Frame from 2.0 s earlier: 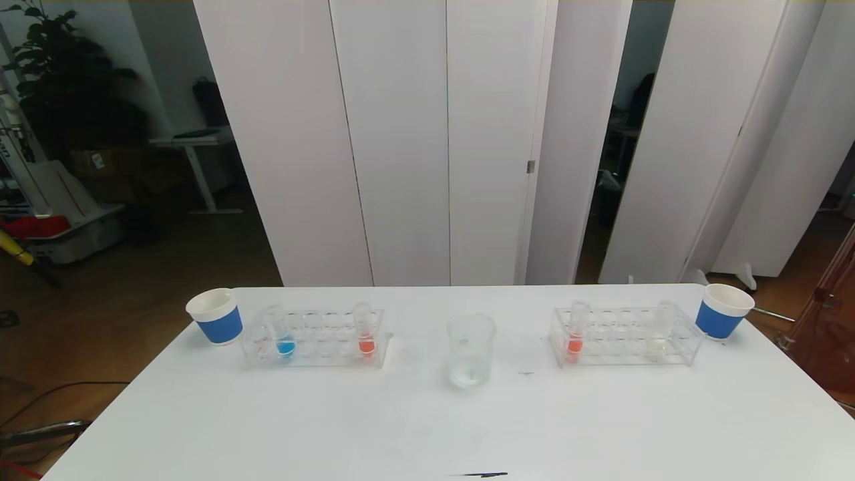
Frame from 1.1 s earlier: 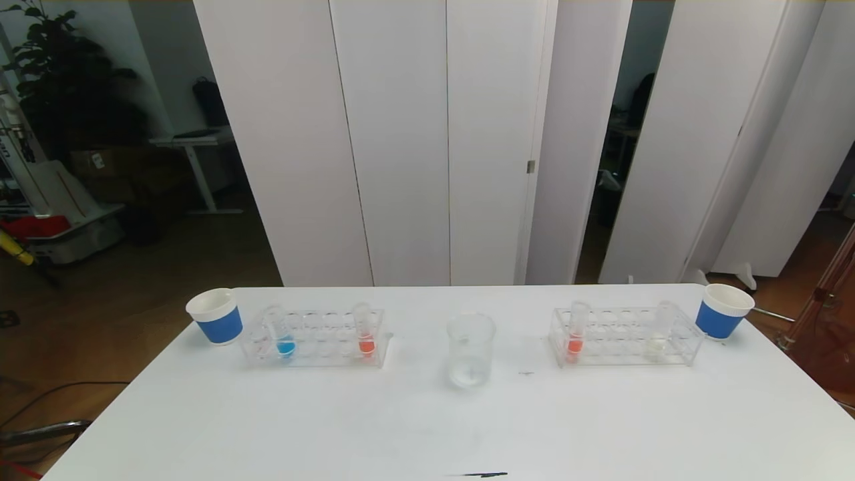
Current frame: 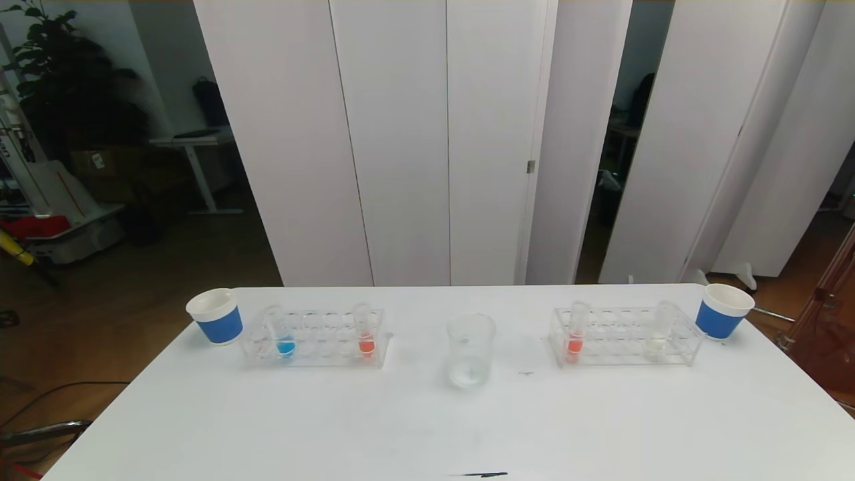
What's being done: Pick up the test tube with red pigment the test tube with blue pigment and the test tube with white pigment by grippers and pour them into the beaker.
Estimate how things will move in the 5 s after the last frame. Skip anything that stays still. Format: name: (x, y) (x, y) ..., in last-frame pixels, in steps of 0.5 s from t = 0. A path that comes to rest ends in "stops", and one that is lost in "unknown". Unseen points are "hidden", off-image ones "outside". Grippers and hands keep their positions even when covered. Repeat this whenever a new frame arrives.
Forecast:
robot's right gripper: outside outside outside (836, 227) (708, 264) (662, 331) (627, 338) (592, 319) (584, 317) stops

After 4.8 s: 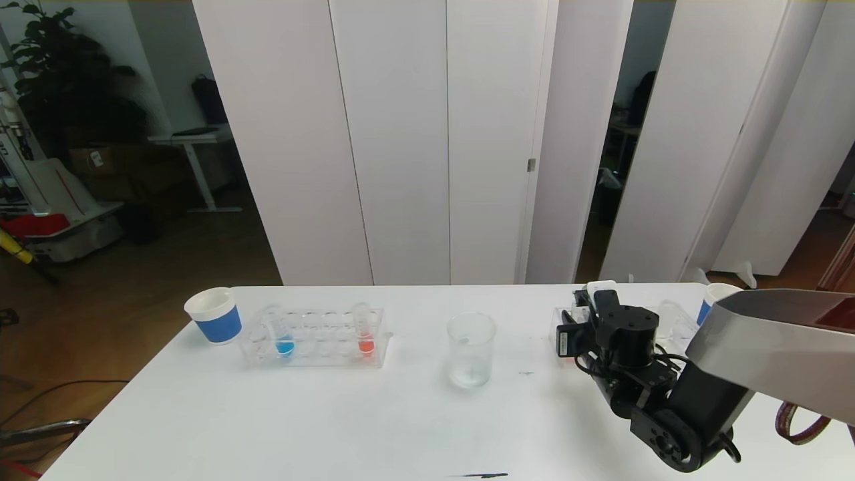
test tube with red pigment: (577, 333) (579, 328) (587, 304) (588, 251) (571, 209) (547, 208) (523, 225) (500, 241) (488, 251) (484, 252) (482, 257)
robot's right gripper: (583, 317) (585, 314) (592, 294) (598, 246) (572, 181) (545, 188) (511, 209) (496, 231) (488, 249) (486, 251) (481, 254)

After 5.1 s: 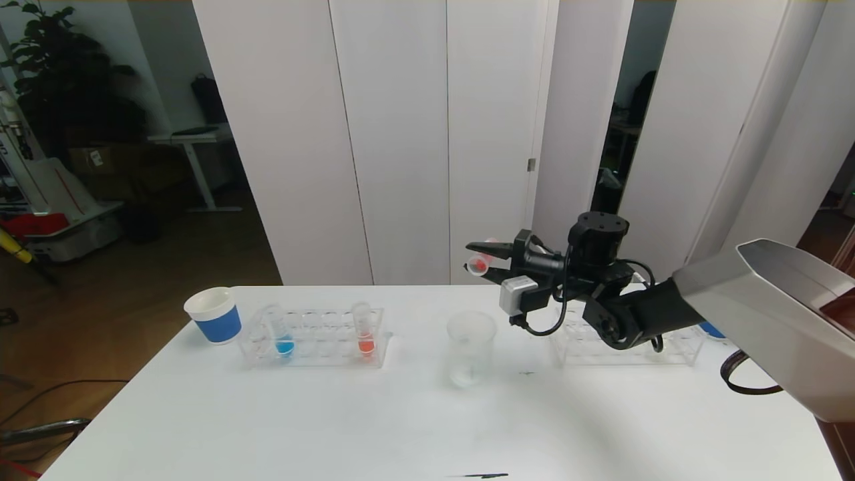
test tube with red pigment: (482, 258) (484, 258) (482, 253) (480, 248) (478, 241) (480, 229) (498, 196) (517, 175) (532, 187) (545, 197) (558, 212)
robot's right gripper: (481, 254) (481, 256) (478, 252) (480, 248) (475, 240) (473, 235) (483, 205) (517, 168) (544, 182) (553, 192) (564, 211)

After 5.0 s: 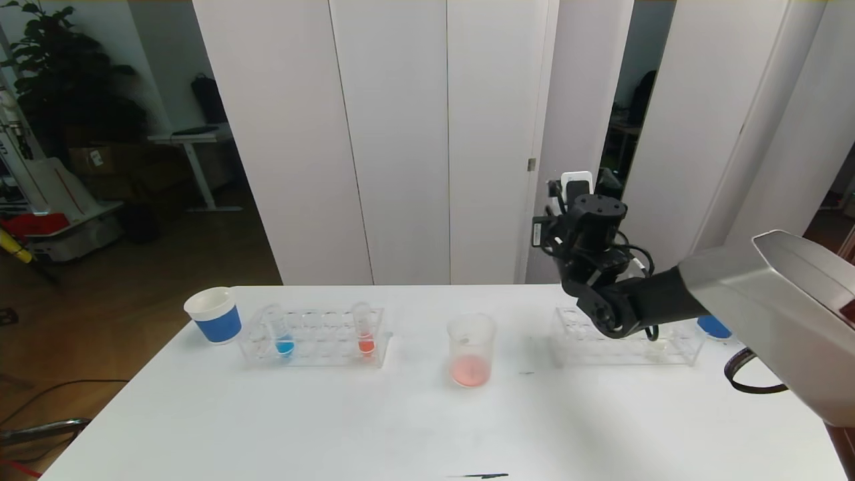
test tube with red pigment: (558, 212) (608, 186) (716, 156) (724, 201) (733, 247) (734, 274) (732, 290) (732, 299) (733, 305) stops
robot's right gripper: (564, 211) (628, 176) (741, 142) (785, 183) (769, 235) (756, 266) (751, 278) (750, 282) (757, 277) (779, 245) (841, 204)

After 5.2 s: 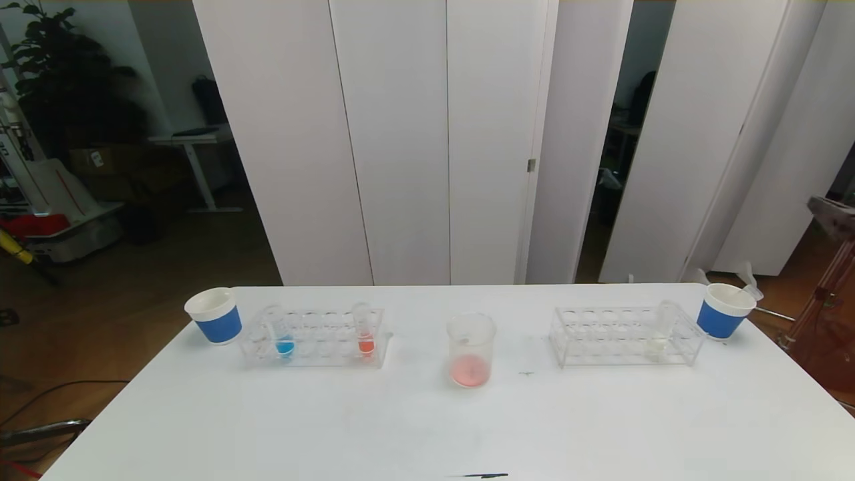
robot's left gripper: outside outside outside outside outside outside outside outside outside outside (63, 260)

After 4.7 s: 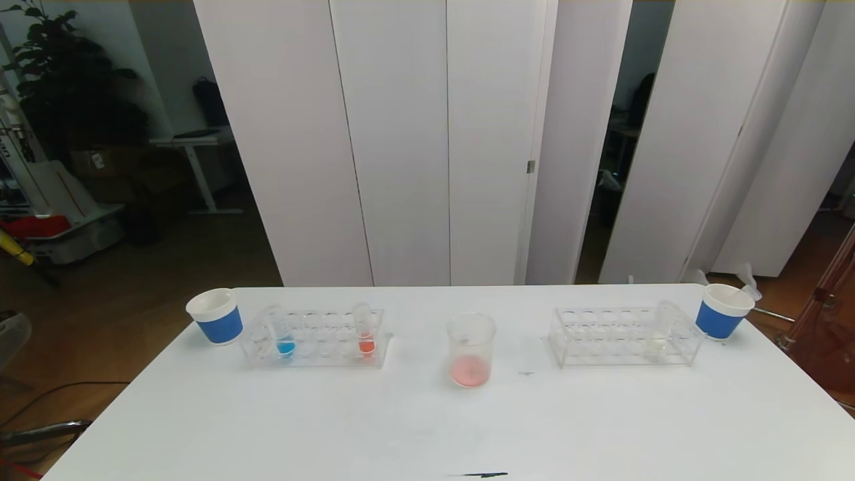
robot's left gripper: outside (132, 276) (199, 332) (232, 344) (258, 327) (265, 322) (267, 321) (270, 319) (273, 317) (275, 315) (273, 305)

